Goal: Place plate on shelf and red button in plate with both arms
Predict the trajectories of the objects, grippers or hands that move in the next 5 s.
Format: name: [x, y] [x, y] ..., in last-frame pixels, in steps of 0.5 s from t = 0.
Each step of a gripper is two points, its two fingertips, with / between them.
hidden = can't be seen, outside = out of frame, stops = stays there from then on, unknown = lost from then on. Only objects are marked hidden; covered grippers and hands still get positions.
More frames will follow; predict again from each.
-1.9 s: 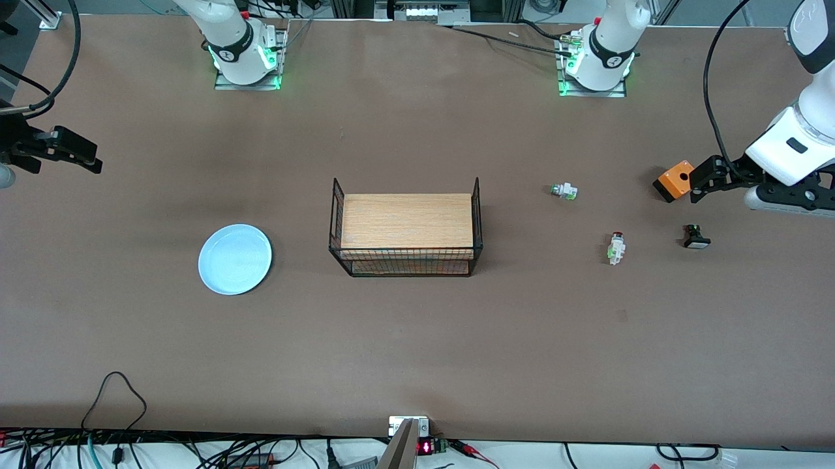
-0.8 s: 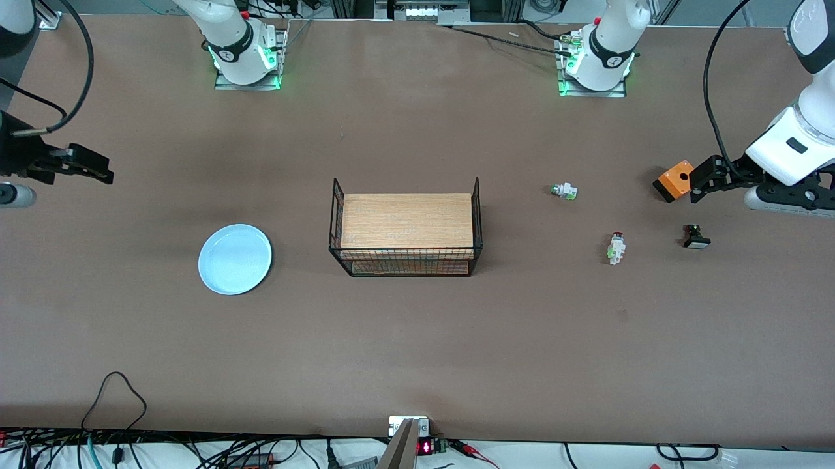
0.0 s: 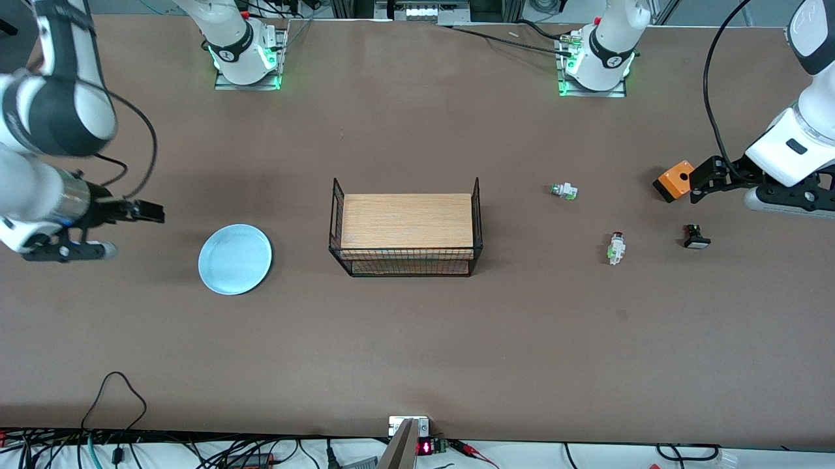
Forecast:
light blue plate: [235, 259] [235, 259] [235, 259] [235, 259] [235, 259] [233, 260] [232, 261] [230, 262] [209, 245] [182, 224] [230, 208]
robot's right gripper: [117, 220]/[161, 219] [147, 238]/[184, 240] [169, 258]/[203, 260] [176, 265]/[208, 267] [184, 268]/[213, 270] [190, 268]/[208, 269] [199, 261]/[202, 261] [196, 259]/[198, 259] [167, 246]/[168, 247] [136, 212]/[138, 213] [178, 172]/[179, 173]

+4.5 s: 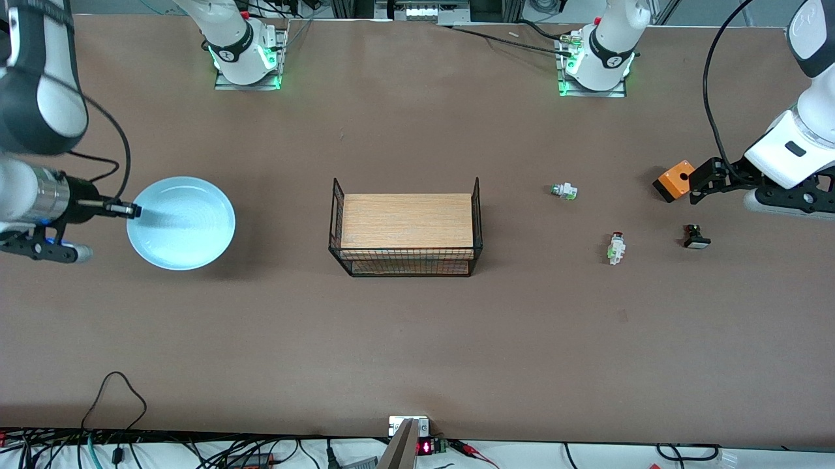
light blue plate: [181, 223] [232, 207] [283, 192] [327, 182] [355, 189] [382, 197] [398, 210] [409, 218] [417, 215] [423, 210] [428, 206]
robot's right gripper: [136, 211]/[138, 211] [180, 171]/[181, 172] [229, 158]/[230, 159] [298, 146]/[299, 146] [346, 154]/[347, 154] [357, 165]/[358, 165] [368, 184]/[369, 185] [382, 193]/[383, 194] [380, 195]/[384, 199] [362, 190]/[389, 211] [343, 164]/[378, 188]

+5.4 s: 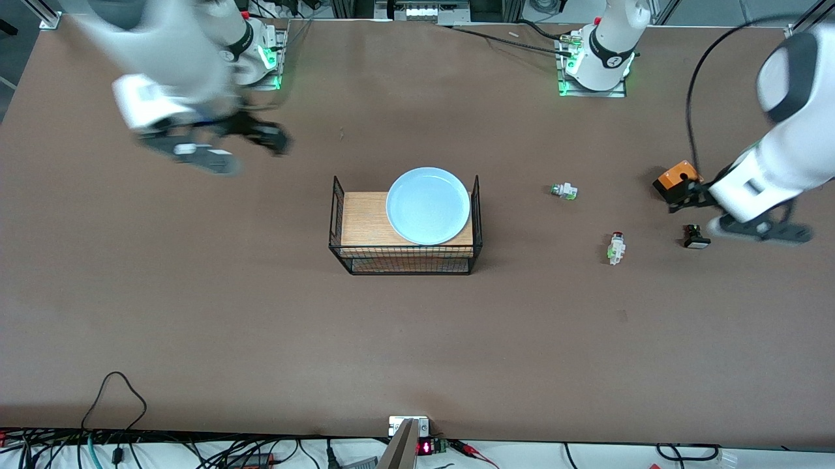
red button with white-green body: [616, 248] [616, 248] [616, 248] [616, 248] [618, 248] [625, 248] [577, 221] [491, 178] hidden hidden hidden
robot's left gripper: [672, 209]/[721, 215] [629, 250]/[669, 256] [614, 264]/[650, 269] [600, 257]/[633, 263] [608, 255]/[621, 257] [617, 257]/[629, 259] [582, 235]/[597, 239] [480, 190]/[496, 192] [425, 193]/[439, 194] [418, 210]/[432, 212] [414, 212]/[441, 215]
robot's right gripper: [232, 133]/[280, 152] [78, 158]/[132, 158] [72, 179]/[125, 179] [54, 192]/[112, 193] [38, 188]/[99, 189] [25, 182]/[83, 185] [56, 157]/[111, 159] stops

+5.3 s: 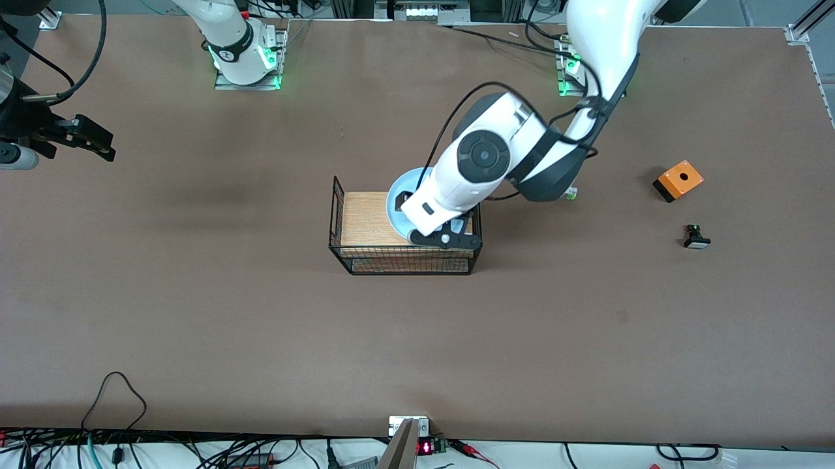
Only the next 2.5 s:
robot's left gripper: [408, 209]/[448, 213] [479, 187]/[526, 187] [588, 214]/[638, 218] [667, 198]/[720, 204] [700, 182]/[752, 188] [698, 182]/[751, 188]

